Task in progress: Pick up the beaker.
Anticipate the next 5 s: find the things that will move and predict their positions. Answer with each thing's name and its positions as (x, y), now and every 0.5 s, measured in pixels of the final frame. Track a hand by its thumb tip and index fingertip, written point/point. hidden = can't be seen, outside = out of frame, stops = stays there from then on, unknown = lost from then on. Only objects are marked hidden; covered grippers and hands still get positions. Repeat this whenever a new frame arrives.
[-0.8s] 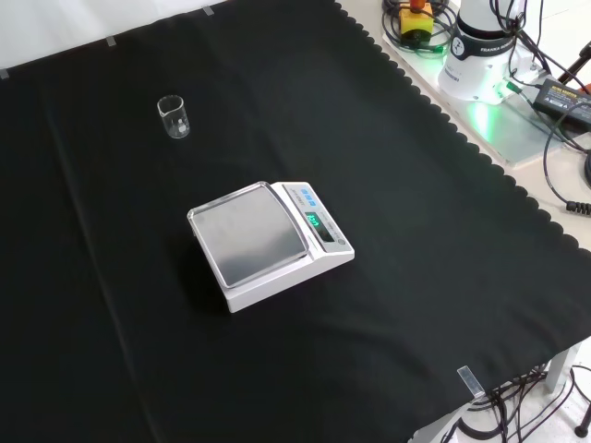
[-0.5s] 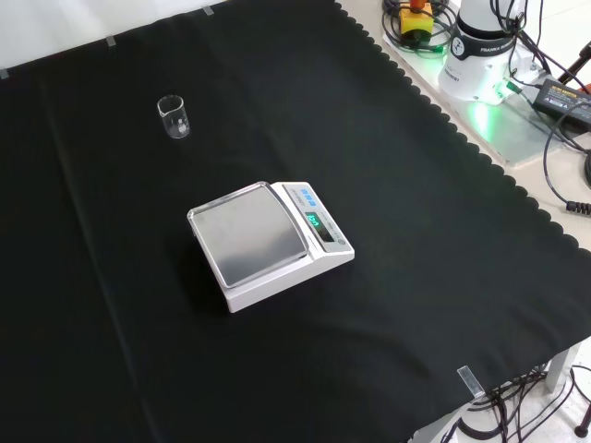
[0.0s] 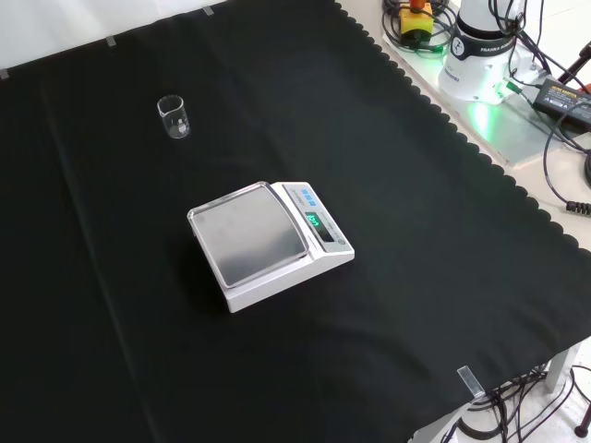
white five-fingered robot hand: outside outside outside (207, 60)/(132, 30) (186, 69)/(117, 38) (174, 76)/(113, 48) (179, 89)/(121, 62) (186, 104)/(128, 80) (192, 114)/(133, 92) (196, 121)/(138, 100) (197, 119)/(145, 104)

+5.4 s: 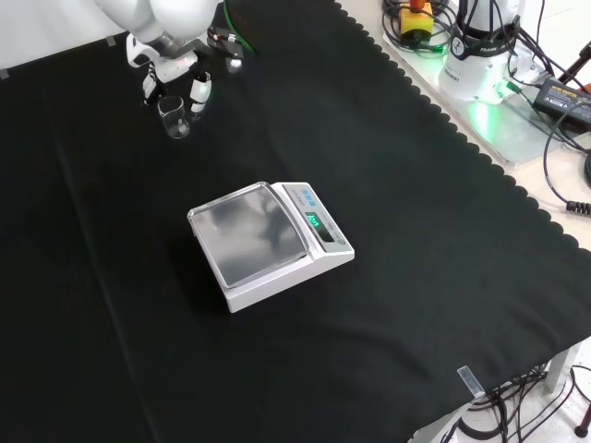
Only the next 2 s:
small clear glass beaker: (174, 117) (175, 114) (176, 111) (176, 107) (175, 104)
white five-fingered robot hand: (192, 119)/(147, 106) (190, 121)/(151, 111) (188, 123)/(156, 115) stops

